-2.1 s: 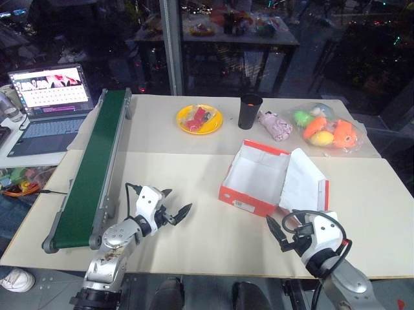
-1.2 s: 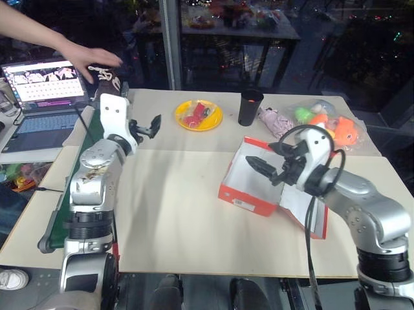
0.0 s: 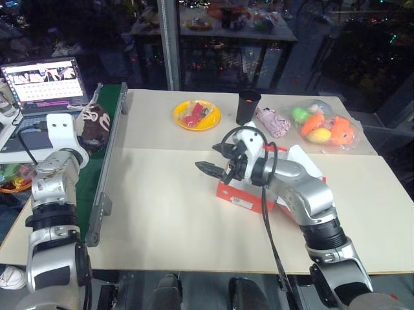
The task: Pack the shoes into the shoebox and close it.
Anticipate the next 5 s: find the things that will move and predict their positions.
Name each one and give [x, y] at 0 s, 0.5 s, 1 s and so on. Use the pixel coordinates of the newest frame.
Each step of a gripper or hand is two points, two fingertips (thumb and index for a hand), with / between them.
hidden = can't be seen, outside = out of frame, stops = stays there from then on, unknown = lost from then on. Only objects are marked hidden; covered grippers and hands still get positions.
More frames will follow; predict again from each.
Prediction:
brown shoe with pale laces: [94, 129] [94, 143] [128, 130] [224, 92] [253, 103] [270, 122] [262, 169] [274, 182] [281, 188] stops
red shoebox with hinged lid: [272, 183] [272, 183] [272, 183] [272, 183] [272, 183] [272, 183] [275, 183] [283, 184] [288, 188] stops
left gripper: [69, 132]/[102, 138] [74, 140]/[101, 146] [115, 126]/[128, 132] [214, 99]/[219, 103] [229, 107]/[239, 111] [198, 104]/[222, 111] [189, 119]/[211, 125] [188, 127]/[211, 133] [183, 129]/[207, 135] [149, 132]/[176, 139] [113, 143]/[144, 148]
right gripper: [195, 163]/[212, 147] [200, 166]/[217, 150] [207, 148]/[222, 134] [237, 77]/[245, 74] [254, 85]/[261, 81] [271, 109]/[277, 104] [262, 159]/[268, 154] [267, 164]/[276, 159] [263, 156]/[279, 151] [231, 147]/[252, 140] [208, 162]/[226, 150]

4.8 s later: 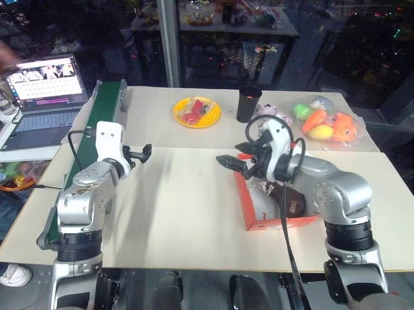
brown shoe with pale laces: [3, 58] [110, 84] [108, 97] [103, 112] [92, 135] [91, 148] [103, 127] [189, 98] [214, 98] [222, 94] [243, 99]
left gripper: [120, 138]/[151, 144] [102, 150]/[135, 154] [90, 139]/[123, 142] [83, 135]/[115, 138] [69, 146]/[103, 151] [71, 154]/[103, 158] [88, 128]/[109, 134] [178, 103]/[190, 107] [202, 102]/[212, 106] [208, 99]/[219, 102] [199, 103]/[214, 108]
right gripper: [215, 158]/[234, 147] [198, 169]/[215, 154] [198, 167]/[215, 152] [198, 166]/[215, 150] [201, 167]/[218, 150] [201, 166]/[219, 149] [203, 153]/[222, 140] [220, 91]/[233, 87] [227, 84]/[237, 80] [231, 96]/[240, 92] [251, 102]/[259, 98]
human hand: outside [91, 82]/[113, 69] [91, 96]/[111, 84] [92, 106]/[105, 97] outside outside outside outside outside outside outside

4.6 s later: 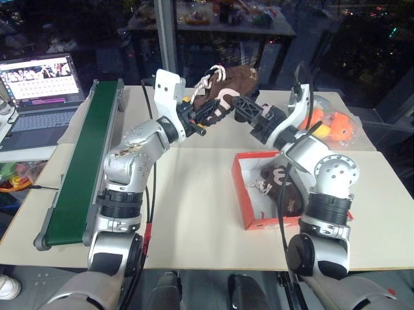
brown shoe with pale laces: [223, 92] [248, 100] [273, 108] [275, 149] [267, 180] [263, 199] stops
left gripper: [210, 98]/[220, 101] [196, 104]/[212, 109] [183, 110]/[204, 118] [182, 118]/[207, 127] [184, 122]/[209, 130] [187, 126]/[211, 136] [201, 141]/[219, 159] [219, 159]/[226, 184] [208, 152]/[214, 177] [201, 156]/[206, 182] [200, 160]/[204, 187]
right gripper: [232, 99]/[241, 95] [256, 103]/[264, 99] [280, 108]/[287, 102] [277, 143]/[282, 138] [260, 173]/[265, 167] [251, 194]/[253, 182] [268, 186]/[272, 181] [312, 224]/[320, 222] [317, 236]/[321, 232] [342, 210]/[345, 193] [340, 174]/[345, 157]

